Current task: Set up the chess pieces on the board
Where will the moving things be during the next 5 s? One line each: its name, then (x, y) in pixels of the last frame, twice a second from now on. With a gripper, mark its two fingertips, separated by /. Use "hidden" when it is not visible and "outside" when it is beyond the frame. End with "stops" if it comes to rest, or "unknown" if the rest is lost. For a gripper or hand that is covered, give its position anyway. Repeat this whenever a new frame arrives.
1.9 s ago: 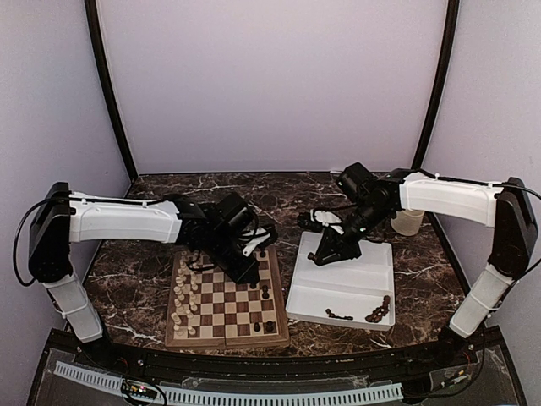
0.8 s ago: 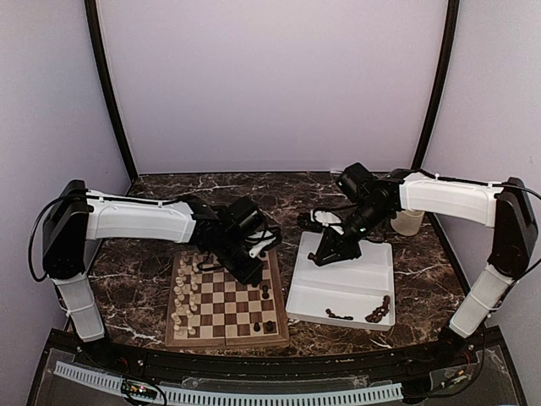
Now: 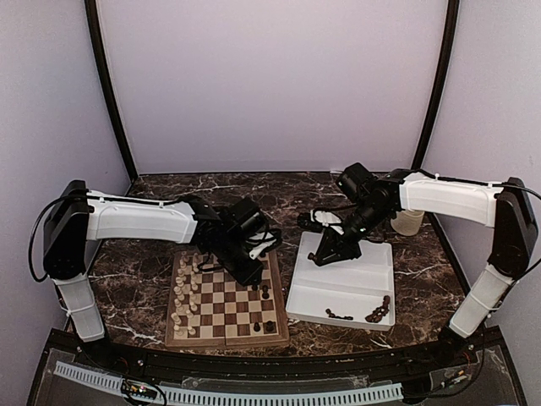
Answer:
dark chess knight: (314, 257) (313, 257) (309, 255) (300, 248) (298, 247) (298, 247) (300, 243) (300, 231) (300, 219) (300, 208) (295, 210)
robot's left gripper: (255, 279)/(259, 283) (253, 279)/(258, 284) (257, 244)/(270, 253) (288, 234)/(297, 233) (289, 241)/(298, 239) (290, 245)/(297, 244) (294, 242)/(296, 241) (300, 217)/(302, 217) (300, 212)/(302, 213) (298, 209)/(300, 210) (253, 189)/(269, 196)
robot's right gripper: (318, 263)/(317, 258) (318, 263)/(317, 258) (314, 262)/(313, 257) (301, 254)/(300, 248) (299, 253)/(298, 247) (299, 252)/(298, 247) (309, 241)/(308, 230) (319, 217)/(317, 210) (311, 216)/(308, 214) (308, 208)/(307, 209) (297, 209)/(297, 208)

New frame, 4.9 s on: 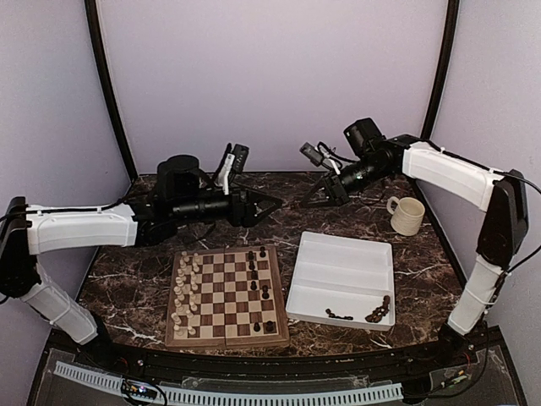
dark chess knight: (298, 205) (272, 247) (265, 264) stops
robot's left gripper: (265, 195)/(279, 202) (197, 192)/(219, 193) (187, 195)/(210, 196) (186, 196)/(210, 198) (186, 197)/(210, 199) (186, 199)/(210, 201) (186, 199)/(210, 201) (188, 201)/(211, 203) (189, 204)/(213, 206) stops
robot's right gripper: (301, 205)/(302, 204) (275, 246)/(275, 243) (268, 262)/(268, 259) (269, 264)/(269, 261) (267, 262)/(267, 260) (266, 266)/(266, 259) (265, 267)/(265, 259) (262, 267)/(262, 263) (262, 265)/(262, 262) stops

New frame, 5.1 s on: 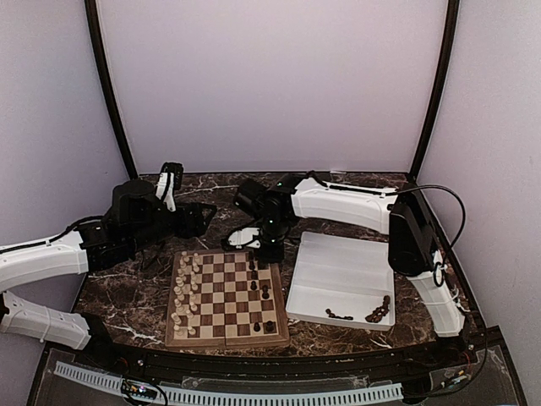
dark chess bishop: (374, 316) (374, 316) (374, 316) (374, 316) (370, 310) (347, 279) (325, 248) (309, 238) (308, 237) (312, 230) (305, 198)
robot's left gripper: (192, 206)/(215, 208) (192, 206)/(215, 208) (192, 206)/(215, 208) (222, 199)/(242, 206) (240, 197)/(257, 204) (242, 196)/(259, 202) (270, 219)/(285, 225) (292, 234)/(303, 236) (302, 236)/(307, 236) (305, 231)/(307, 231) (301, 190)/(303, 191)
robot's right gripper: (264, 262)/(264, 260) (264, 262)/(264, 260) (270, 263)/(270, 254) (359, 296)/(357, 288) (378, 314)/(375, 307) (375, 311)/(373, 306) (334, 258)/(333, 253) (311, 241)/(311, 236) (308, 243)/(309, 238) (324, 217)/(326, 210) (329, 196)/(326, 200)

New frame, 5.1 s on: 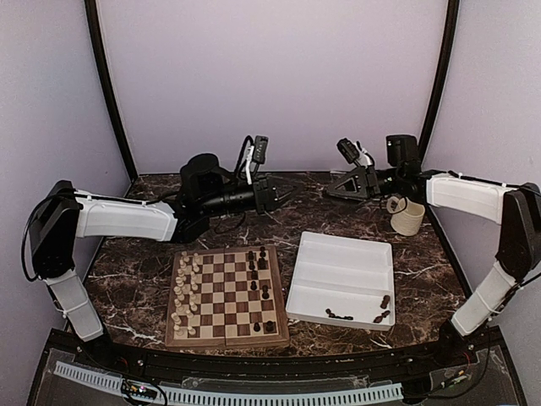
dark chess bishop: (303, 189) (307, 189) (311, 190) (300, 184) (290, 203) (280, 241) (272, 263) (267, 271) (266, 274) stops
robot's left gripper: (301, 187)/(302, 187) (305, 189)/(307, 190) (307, 188)/(309, 189) (283, 192)/(295, 197) (214, 181)/(235, 186) (197, 188)/(220, 192) (182, 188)/(206, 190) (180, 190)/(204, 192) (181, 192)/(204, 194) stops
robot's right gripper: (329, 191)/(324, 196) (324, 186)/(318, 191) (319, 190)/(318, 191) (309, 172)/(309, 173) (289, 219)/(290, 216) (279, 250)/(279, 245) (277, 264)/(276, 260) (270, 268)/(269, 264) (271, 271)/(270, 266) (270, 273)/(269, 269) (268, 275)/(267, 267)

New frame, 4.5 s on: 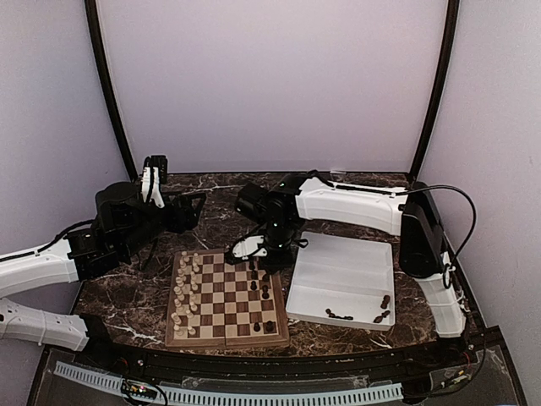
dark chess bishop: (266, 275) (266, 277) (265, 278) (268, 280) (279, 282) (283, 286) (269, 293) (268, 293) (269, 290) (268, 288) (264, 286)
robot's right gripper: (270, 273)/(269, 268) (268, 275)/(267, 267) (264, 276)/(264, 272) (265, 275)/(265, 271) (271, 266)/(271, 261) (285, 288)/(284, 283) (269, 294)/(268, 289) (268, 294)/(267, 289) stops

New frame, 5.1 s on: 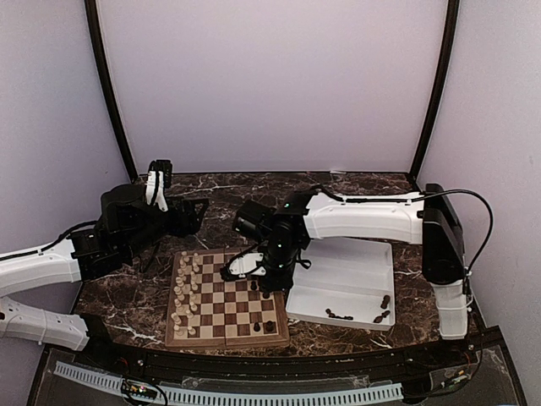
dark chess bishop: (263, 285) (262, 285) (261, 284) (261, 284) (261, 283) (275, 289) (284, 293) stops
tall dark chess piece: (266, 291) (267, 290) (267, 290) (267, 290) (267, 290) (276, 296) (281, 305) stops
robot's left gripper: (183, 199)/(207, 201) (183, 199)/(207, 201) (184, 200)/(207, 202) (184, 200)/(207, 202) (183, 200)/(207, 202) (183, 200)/(207, 202) (183, 200)/(207, 202) (194, 223)/(213, 231) (221, 256)/(235, 270) (269, 271)/(276, 292) (275, 289)/(278, 311)
robot's right gripper: (266, 292)/(265, 285) (262, 278)/(261, 265) (259, 277)/(260, 265) (261, 282)/(262, 271) (261, 275)/(262, 273) (264, 267)/(264, 265) (267, 263)/(267, 261) (286, 252)/(288, 241) (300, 286)/(298, 273) (331, 274)/(330, 261) (337, 272)/(336, 259)

